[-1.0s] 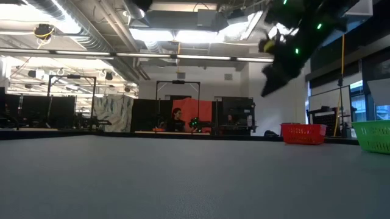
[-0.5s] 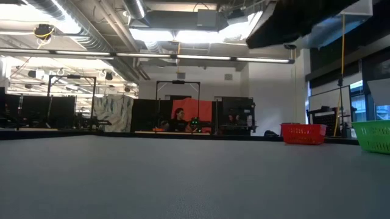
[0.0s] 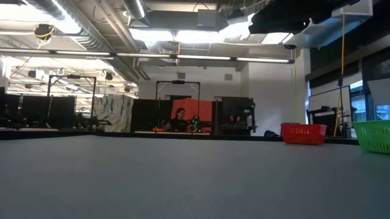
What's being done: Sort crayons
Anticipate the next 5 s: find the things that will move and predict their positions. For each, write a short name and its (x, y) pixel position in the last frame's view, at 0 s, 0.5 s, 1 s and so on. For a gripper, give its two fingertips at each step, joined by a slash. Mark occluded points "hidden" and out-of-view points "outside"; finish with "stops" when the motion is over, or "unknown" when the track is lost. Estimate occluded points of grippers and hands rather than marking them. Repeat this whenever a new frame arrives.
reddish-brown crayon: hidden hidden hidden hidden hidden hidden (230, 8) hidden hidden (238, 5) (255, 23)
robot's right gripper: (253, 23)/(250, 31) (254, 19)/(251, 31) (255, 21)/(251, 32) (255, 21)/(251, 32) outside/(247, 16) outside outside outside outside outside outside

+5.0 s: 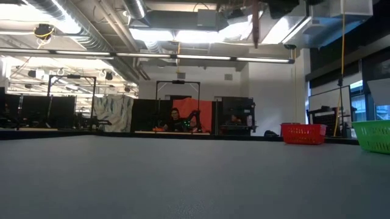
robot's left gripper: outside outside outside outside (198, 5)/outside (157, 39)/(154, 36) (123, 49)/(123, 49) (99, 59)/(99, 59) (92, 53)/(92, 53) (96, 56)/(96, 55) (96, 57)/(96, 57)
robot's right gripper: outside outside outside outside (343, 78)/(333, 78) (269, 72)/(269, 72) (281, 66)/(281, 66) (296, 62)/(296, 62) (306, 59)/(306, 59) (305, 62)/(305, 62) (305, 62)/(305, 62)

